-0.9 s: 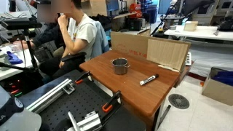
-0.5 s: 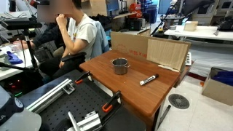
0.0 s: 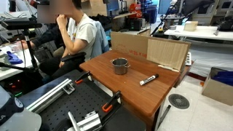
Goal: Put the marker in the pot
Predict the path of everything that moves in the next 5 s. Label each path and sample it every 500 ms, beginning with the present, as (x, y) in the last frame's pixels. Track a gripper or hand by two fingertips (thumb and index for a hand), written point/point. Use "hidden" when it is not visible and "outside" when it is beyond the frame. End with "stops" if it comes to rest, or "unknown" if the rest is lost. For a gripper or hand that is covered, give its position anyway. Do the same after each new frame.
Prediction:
black and white marker: (149, 79) (149, 79) (149, 79) (149, 79) (149, 79) (149, 79) (149, 79) (149, 79) (150, 80) (151, 78) (148, 66)
human hand on the left: (62, 16)/(60, 15) (62, 16)/(60, 15) (62, 16)/(60, 15) (62, 16)/(60, 15) (62, 17)/(60, 16) (63, 17)/(59, 16) (63, 17)/(60, 16) (65, 19)/(61, 17) stops
gripper: outside/(107, 2) (137, 18)/(119, 21) (149, 46)/(132, 41) (154, 61)/(139, 52) (158, 81)/(145, 69) (160, 84)/(148, 72) (159, 84)/(149, 72) (157, 86)/(149, 77) (154, 83)/(152, 80) (155, 81)/(152, 78) (153, 67)/(151, 65)

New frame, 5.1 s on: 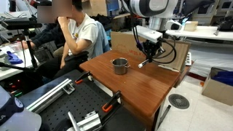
black and white marker: (146, 62) (138, 57) (134, 56) (130, 56) (125, 57) (121, 60) (121, 62) stops
human hand on the left: (67, 17)/(63, 15) (71, 20)/(65, 17) (76, 18)/(69, 15) (76, 16)/(72, 13) (76, 17)/(73, 15) (76, 22)/(73, 19) (75, 23)/(72, 20) (74, 22)/(70, 19) (73, 20)/(69, 17) (72, 19)/(68, 16) (71, 17)/(67, 15)
human hand on the right: (64, 65)/(61, 68) (63, 66)/(60, 69) (64, 68)/(61, 71) (65, 69)/(63, 72) stops
gripper: (150, 63)/(148, 61) (142, 55)/(140, 54) (139, 53)/(136, 52) (135, 51)/(132, 51) (128, 53)/(126, 52) (125, 58)/(122, 58) (125, 58)/(118, 57) (129, 57)/(118, 55) (129, 52)/(118, 48) (127, 46)/(116, 42) unknown

